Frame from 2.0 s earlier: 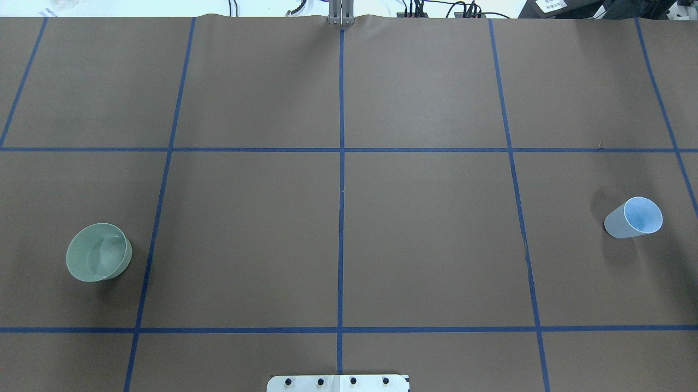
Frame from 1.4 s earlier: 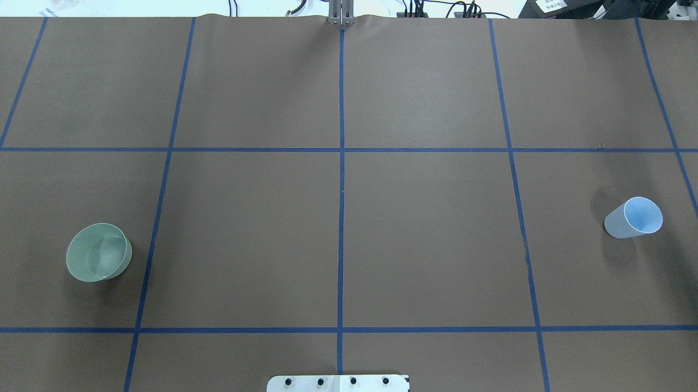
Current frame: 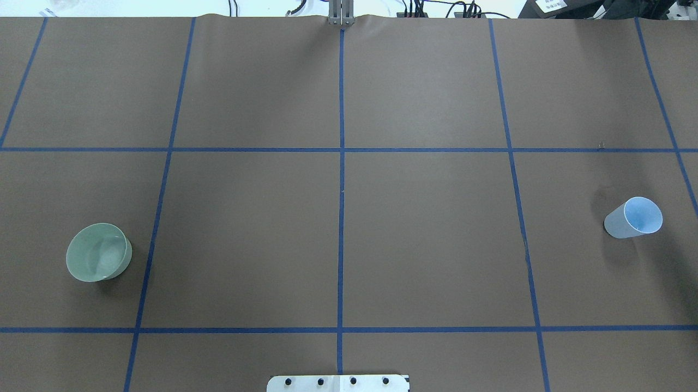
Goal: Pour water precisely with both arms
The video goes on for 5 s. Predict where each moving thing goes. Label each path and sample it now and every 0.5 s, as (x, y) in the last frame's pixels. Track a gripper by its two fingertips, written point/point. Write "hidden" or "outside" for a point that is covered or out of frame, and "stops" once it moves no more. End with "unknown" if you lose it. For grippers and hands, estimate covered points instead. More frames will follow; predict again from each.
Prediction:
pale green bowl: (99, 253) (99, 253) (99, 253) (99, 253) (103, 249) (112, 246) (137, 245) (211, 202) (298, 174) (339, 183) (345, 188)
robot's left gripper: outside (3, 172)/(46, 177) (22, 223)/(66, 228) (40, 241)/(82, 246) (62, 240)/(91, 244) (87, 242)/(88, 243) (109, 243)/(110, 243) (182, 205)/(184, 205) (270, 176)/(271, 176) (316, 187)/(317, 186) (316, 191)/(321, 190)

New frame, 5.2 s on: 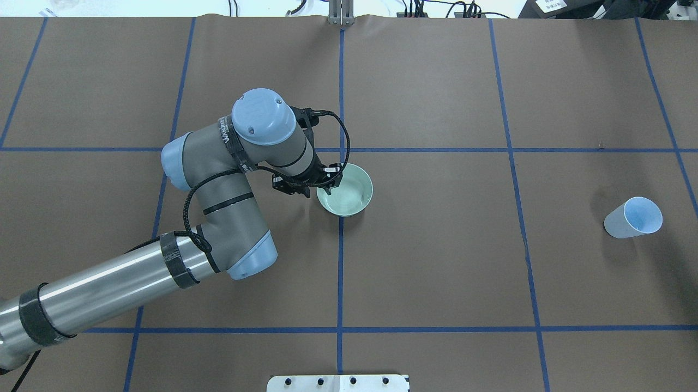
robot's left gripper: (310, 191)/(325, 189) (282, 163)/(323, 157) (171, 127)/(214, 133) outside/(41, 107) outside outside stops
robot's right gripper: outside outside outside outside (650, 152)/outside (612, 183)/(666, 203) (606, 207)/(656, 230) (608, 216)/(653, 240) (609, 217)/(652, 241) (605, 212)/(646, 235) (615, 208)/(655, 230)

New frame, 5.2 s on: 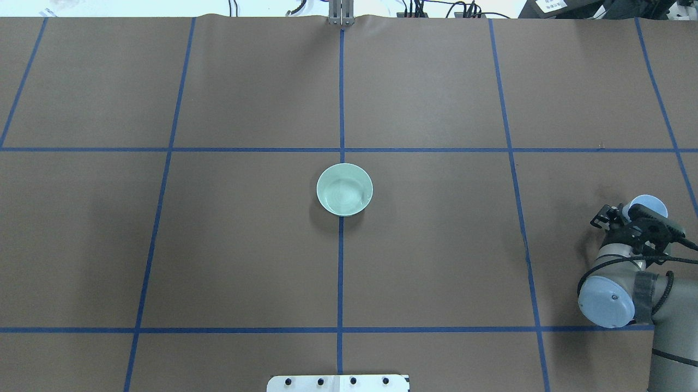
light blue cup: (639, 215) (648, 202) (618, 180) (578, 158) (531, 143) (483, 150) (440, 182) (411, 193) (396, 191) (381, 189) (371, 191)
robot's right gripper: (620, 206)/(655, 226) (630, 193)/(661, 211) (607, 173)/(638, 190) (561, 157)/(593, 167) (506, 140)/(541, 138) (463, 156)/(495, 147) (422, 200)/(448, 181) (395, 211)/(417, 188) (379, 211)/(400, 187) (372, 207)/(393, 182) (367, 209)/(388, 184)

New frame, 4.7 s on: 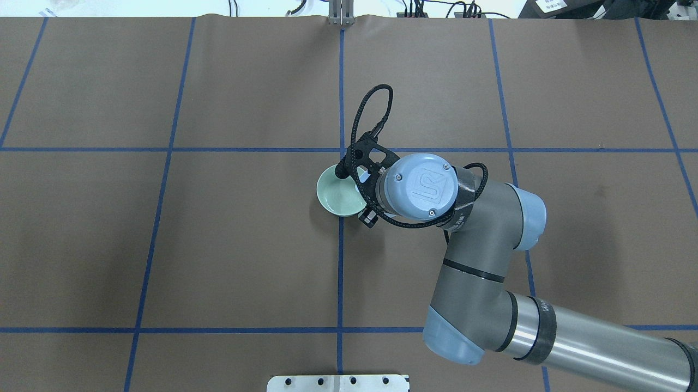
light blue cup: (374, 188) (368, 194) (363, 199) (359, 201) (359, 201) (359, 201) (358, 197) (355, 185) (346, 156) (362, 118) (418, 81)
robot's right gripper: (371, 206)/(392, 181) (363, 212)/(384, 188) (356, 215)/(377, 190) (350, 212)/(370, 187) (354, 213)/(374, 188) (358, 213)/(378, 188) (358, 211)/(379, 186) (347, 197)/(368, 173) (333, 168)/(358, 148) (333, 125)/(365, 114) (390, 83)/(425, 81)

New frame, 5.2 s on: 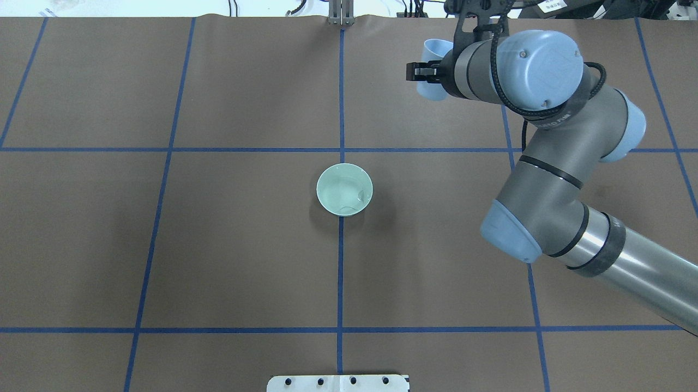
light blue cup: (436, 69) (518, 68) (566, 95) (609, 126) (605, 151) (601, 162) stops
robot's left gripper: outside outside/(39, 97) (67, 120)/(112, 113) (111, 135)/(156, 129) (117, 137)/(162, 131) (117, 137)/(162, 131) (117, 137)/(162, 131) (118, 137)/(162, 130) (139, 144)/(184, 138) (197, 160)/(241, 156) (253, 175)/(296, 170)
robot's right gripper: (415, 73)/(450, 73) (497, 67)/(532, 73) (569, 86)/(604, 96) (592, 120)/(625, 131) (586, 144)/(617, 156) (582, 156)/(614, 169) (578, 153)/(617, 169) (606, 134)/(649, 151) (623, 109)/(672, 124) (634, 86)/(687, 95) (684, 78)/outside

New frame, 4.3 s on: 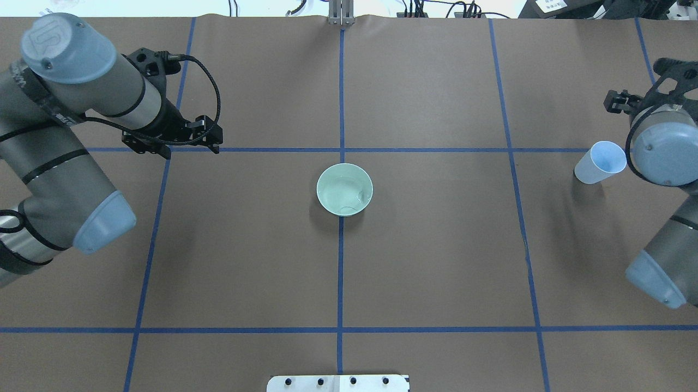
pale green bowl: (345, 189) (345, 189) (345, 189) (345, 189) (343, 189) (350, 193) (339, 177) (269, 171) (164, 170) (87, 183) (67, 196)
robot's left gripper: (173, 154)/(217, 149) (234, 172)/(277, 167) (277, 177)/(318, 173) (290, 185)/(326, 182) (308, 192)/(318, 191) (320, 192)/(321, 192) (314, 179)/(315, 179) (248, 166)/(248, 166) (134, 164)/(135, 164) (40, 181)/(41, 181) (23, 196)/(24, 196)
robot's right gripper: (627, 94)/(678, 105) (662, 79)/outside outside outside outside outside outside outside outside outside outside

